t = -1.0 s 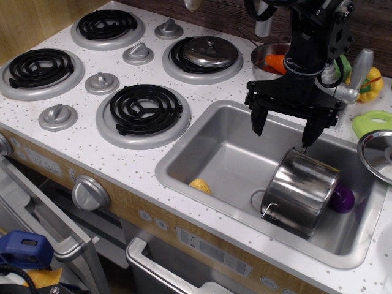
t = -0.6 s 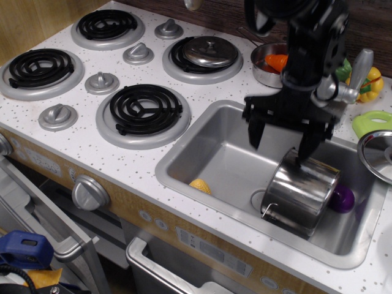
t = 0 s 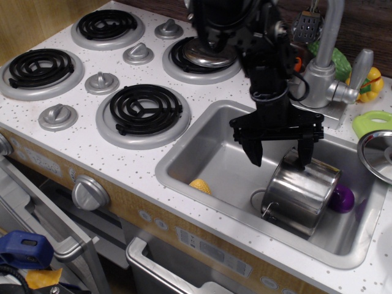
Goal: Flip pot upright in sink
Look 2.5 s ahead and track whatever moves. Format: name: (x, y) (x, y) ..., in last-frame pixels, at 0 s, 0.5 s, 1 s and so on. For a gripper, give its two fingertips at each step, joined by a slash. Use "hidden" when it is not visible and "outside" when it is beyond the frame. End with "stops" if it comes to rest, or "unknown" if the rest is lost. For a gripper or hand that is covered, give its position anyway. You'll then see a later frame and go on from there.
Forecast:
stainless steel pot: (301, 192) (303, 192) (309, 192) (313, 194) (282, 184) (268, 176)
black robot gripper: (258, 166)/(304, 165) (268, 174)/(313, 162) (294, 179)/(336, 156) (313, 189)/(345, 173) (309, 182)/(326, 182) (295, 170)/(310, 177)

